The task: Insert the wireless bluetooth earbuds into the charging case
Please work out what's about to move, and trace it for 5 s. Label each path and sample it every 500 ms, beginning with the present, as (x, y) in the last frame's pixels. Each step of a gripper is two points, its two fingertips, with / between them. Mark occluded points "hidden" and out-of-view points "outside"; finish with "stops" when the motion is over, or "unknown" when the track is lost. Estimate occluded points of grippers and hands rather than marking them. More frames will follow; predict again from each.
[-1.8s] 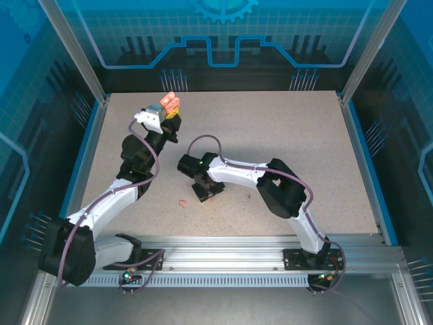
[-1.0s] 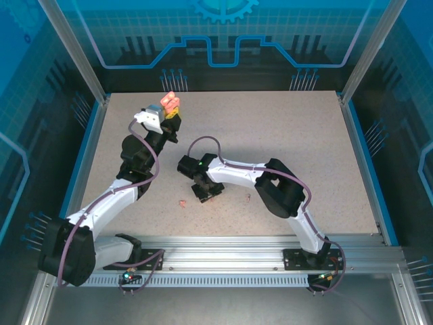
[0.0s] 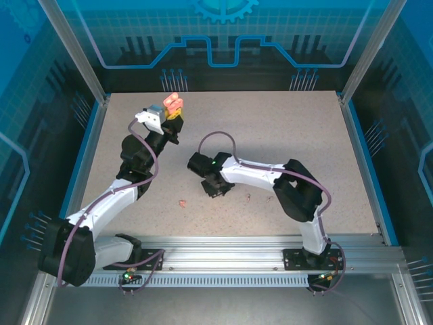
pink rectangular charging case: (173, 104) (180, 106) (188, 108) (193, 109) stops
robot's left gripper: (175, 107)/(179, 109) (185, 108)/(189, 111) (194, 112)/(198, 116) stops
robot's right gripper: (216, 191)/(221, 189) (228, 132)/(234, 130) (218, 99)/(225, 95) (204, 94)/(210, 90) (200, 95)/(205, 91) (198, 98)/(202, 94) (198, 102)/(203, 98) (198, 104)/(202, 100) (195, 108)/(201, 102) (193, 110)/(203, 99) (205, 94)/(222, 82)

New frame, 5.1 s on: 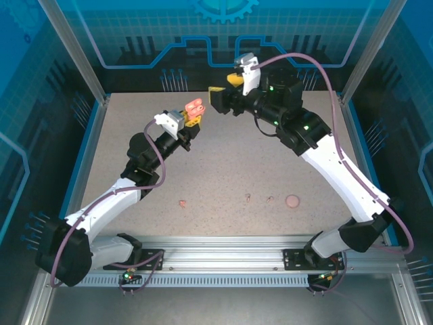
pink rectangular charging case: (194, 110) (189, 102) (179, 87) (168, 81) (166, 80) (166, 79) (166, 79) (166, 79) (166, 79) (166, 79) (169, 80)
pink earbud: (198, 110) (192, 103) (183, 86) (172, 80) (170, 78) (170, 78) (170, 78) (170, 78) (170, 77) (170, 77) (173, 79)
robot's left gripper: (195, 113)/(199, 116) (191, 106)/(195, 108) (181, 90)/(186, 92) (170, 85)/(175, 87) stops
robot's right gripper: (211, 89)/(228, 79) (221, 147)/(237, 145) (195, 190)/(212, 190) (179, 200)/(194, 201) (178, 201)/(190, 201) (180, 201)/(189, 201) (179, 202)/(187, 201) (178, 204)/(186, 203) (178, 202)/(186, 203) (181, 202)/(186, 203) (198, 187)/(203, 188)

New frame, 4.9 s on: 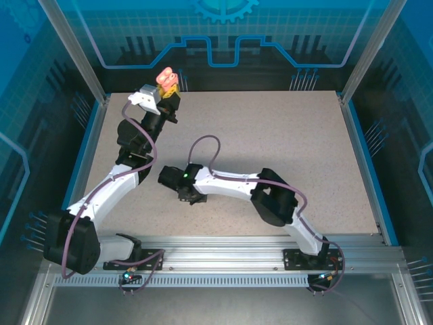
pink rectangular charging case: (167, 79) (178, 85) (200, 89) (203, 88) (206, 88) (209, 87) stops
pink earbud: (171, 78) (182, 84) (204, 89) hidden hidden hidden hidden hidden hidden hidden hidden
robot's left gripper: (169, 84)/(174, 85) (180, 89)/(184, 91) (201, 92)/(206, 96) (207, 92)/(212, 95) (209, 91)/(214, 94) stops
robot's right gripper: (193, 194)/(197, 195) (227, 140)/(233, 141) (237, 87)/(242, 87) (225, 73)/(230, 74) (214, 74)/(218, 75) (208, 78)/(212, 78) (209, 81)/(213, 81) stops

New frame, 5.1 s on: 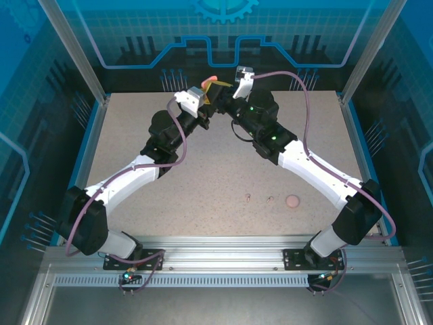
pink rectangular charging case: (210, 87) (210, 87) (210, 87) (212, 90) (218, 106) (221, 109) (224, 116) (225, 132) (223, 144) (219, 147) (217, 147)
pink earbud: hidden hidden hidden (217, 90) (223, 106) (226, 108) hidden hidden hidden hidden hidden
pink earbud: hidden hidden hidden (211, 94) (216, 109) (219, 110) hidden hidden hidden hidden hidden
robot's left gripper: (211, 91)/(215, 94) (211, 92)/(215, 94) (210, 90)/(215, 93) (212, 94)/(217, 97) (220, 110)/(223, 114) (221, 112)/(225, 115) (224, 114)/(227, 118) (224, 141)/(228, 142) (227, 154)/(230, 153) (214, 151)/(221, 147) (189, 144)/(205, 134)
robot's right gripper: (209, 83)/(213, 83) (208, 84)/(215, 84) (208, 83)/(220, 84) (250, 57)/(264, 63) (229, 68)/(242, 72) (214, 94)/(223, 95) (233, 94)/(247, 96) (264, 132)/(279, 138) (268, 148)/(282, 154) (270, 153)/(285, 159) (283, 164)/(302, 174)

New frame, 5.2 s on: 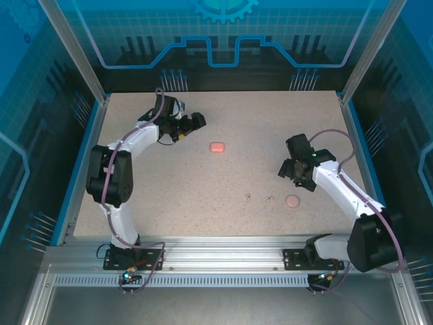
round pale pink charging case: (292, 201) (292, 201) (292, 201) (282, 190) (270, 176) (256, 164) (235, 162) (229, 159) (226, 156) stops
robot's left gripper: (187, 134)/(204, 125) (188, 120)/(207, 113) (182, 122)/(200, 114) (185, 123)/(202, 115) (187, 122)/(203, 114) (186, 152)/(199, 142) (198, 160)/(210, 152) (208, 164)/(217, 159) (214, 164)/(222, 160) (217, 161)/(223, 157) (220, 157)/(224, 155)
robot's right gripper: (287, 174)/(306, 183) (286, 192)/(304, 200) (283, 196)/(299, 204) (286, 197)/(297, 202) (287, 186)/(296, 191) (247, 161)/(256, 164) (230, 160)/(238, 165) (226, 155)/(232, 162) (222, 152)/(229, 159) stops

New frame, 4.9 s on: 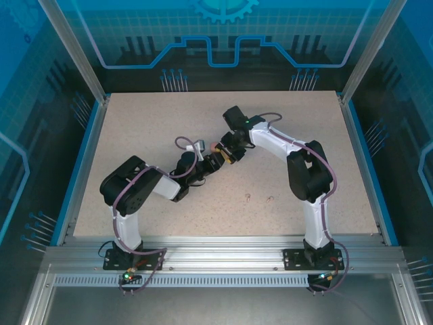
robot's left gripper: (219, 158)/(224, 156) (220, 157)/(223, 155) (223, 160)/(225, 159) (222, 153)/(224, 152) (225, 154)/(227, 154) (224, 152)/(226, 152) (224, 150)/(226, 150) stops
robot's right gripper: (219, 152)/(226, 159) (219, 152)/(226, 159) (227, 134)/(238, 148) (245, 141)/(258, 146) (230, 151)/(241, 153) (239, 153)/(248, 156) (239, 150)/(247, 152) (232, 149)/(238, 151) (230, 150)/(235, 151) (229, 150)/(232, 151) (230, 149)/(230, 149)

